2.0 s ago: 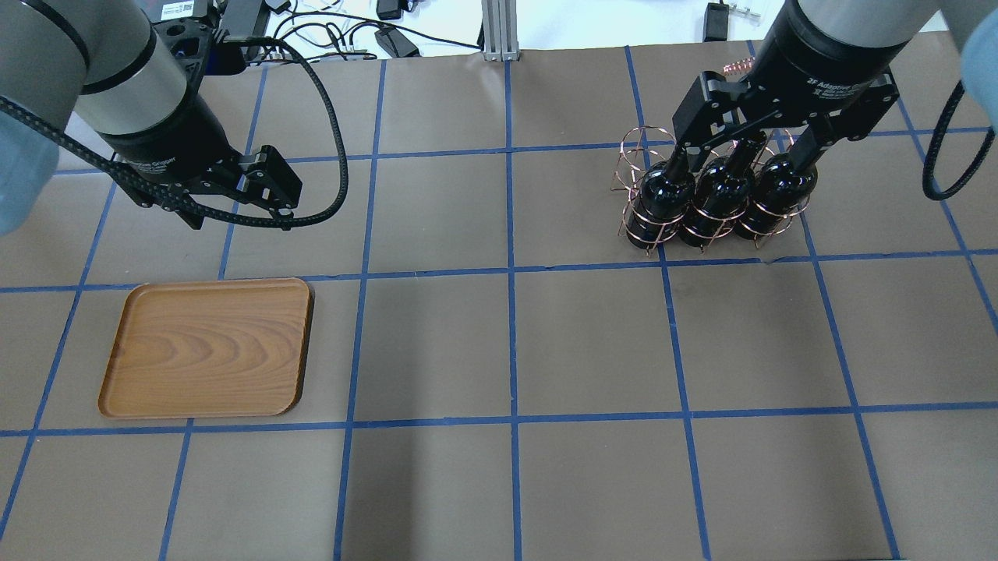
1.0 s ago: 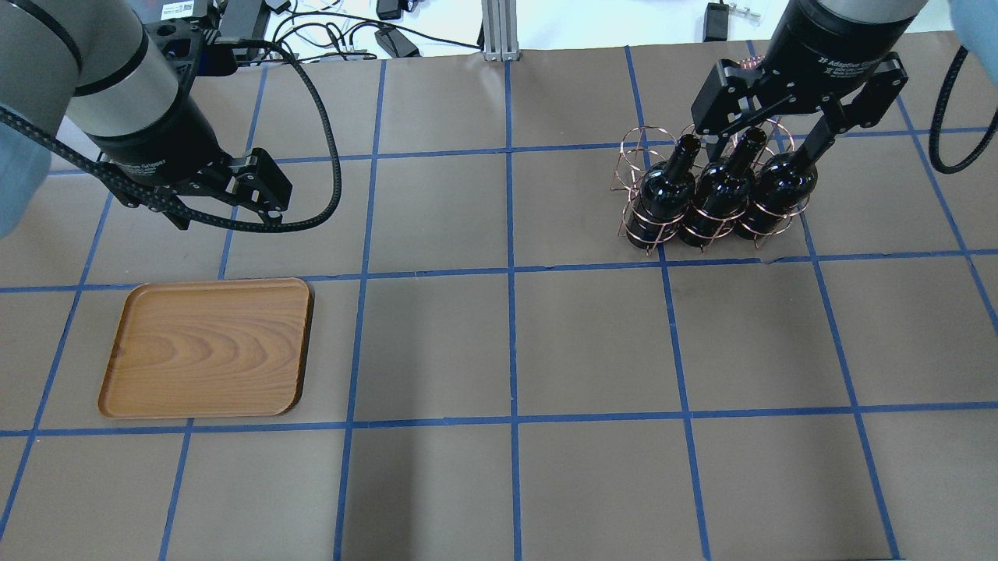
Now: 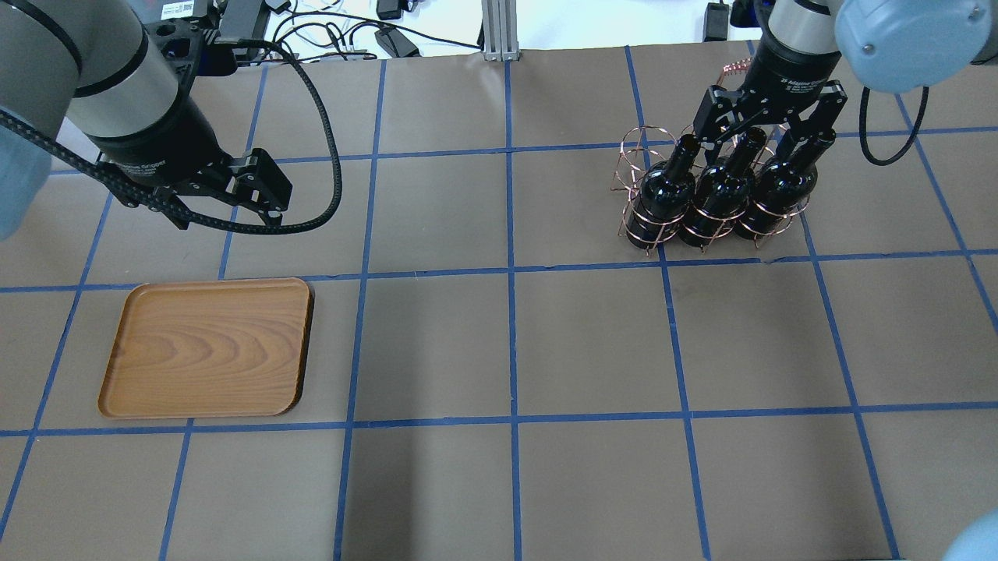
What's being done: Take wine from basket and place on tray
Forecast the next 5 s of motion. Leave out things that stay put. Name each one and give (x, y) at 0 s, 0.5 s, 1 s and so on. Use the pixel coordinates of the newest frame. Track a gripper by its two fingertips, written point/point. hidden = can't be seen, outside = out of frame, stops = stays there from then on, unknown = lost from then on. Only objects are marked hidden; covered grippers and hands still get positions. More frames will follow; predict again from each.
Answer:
dark wine bottle: (722, 190) (722, 190) (722, 190) (732, 177) (752, 150) (656, 191) (560, 232) (468, 267) (404, 257) (382, 261) (378, 262)
robot's left gripper: (191, 222)/(274, 224) (188, 223)/(272, 224) (185, 223)/(269, 225) (187, 225)/(271, 227) (186, 224)/(270, 227) (176, 219)/(259, 222) (156, 210)/(240, 212) (112, 203)/(197, 201) (103, 209)/(187, 206) stops
robot's right gripper: (714, 158)/(780, 156) (719, 157)/(778, 154) (739, 159)/(764, 157) (756, 129)/(782, 127) (781, 95)/(814, 91) (692, 191)/(727, 190) (538, 244)/(569, 245) (449, 240)/(476, 244) (381, 237)/(406, 241) (352, 246)/(376, 250) (350, 249)/(380, 254)

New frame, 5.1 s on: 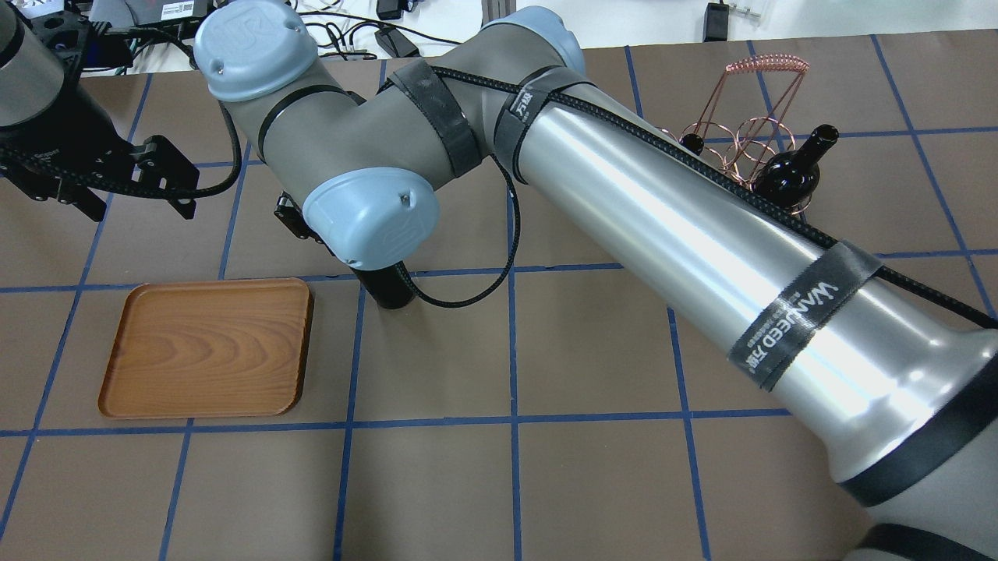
robot's left gripper: (105, 214)/(189, 211) (110, 214)/(193, 210) (112, 209)/(195, 206) (207, 199)/(286, 198) (288, 210)/(364, 210) (319, 212)/(391, 213) (312, 207)/(379, 213) (319, 212)/(380, 217) (326, 217)/(382, 222) (332, 226)/(376, 230) (345, 234)/(367, 236)
robot's right gripper: (345, 250)/(389, 257) (359, 212)/(432, 223) (481, 149)/(565, 154) (673, 118)/(767, 112) (713, 140)/(809, 132) (710, 126)/(806, 121) (706, 125)/(802, 120) (717, 126)/(815, 120) stops

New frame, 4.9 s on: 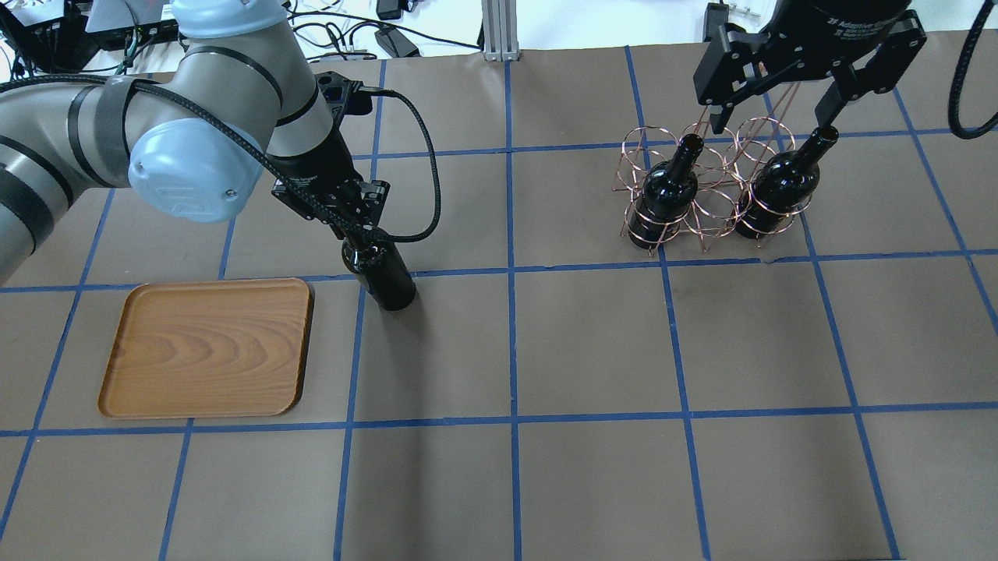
dark wine bottle: (377, 263) (363, 256) (282, 226) (172, 249) (160, 289) (162, 307) (163, 311) stops
robot's left gripper: (345, 233)/(366, 235) (338, 226)/(360, 228) (241, 190)/(264, 194) (110, 212)/(133, 216) (97, 253)/(119, 257) (104, 273)/(124, 276) (106, 277)/(127, 279) (88, 270)/(130, 275) (53, 253)/(122, 257) (133, 217)/(213, 214) (221, 212)/(304, 210)

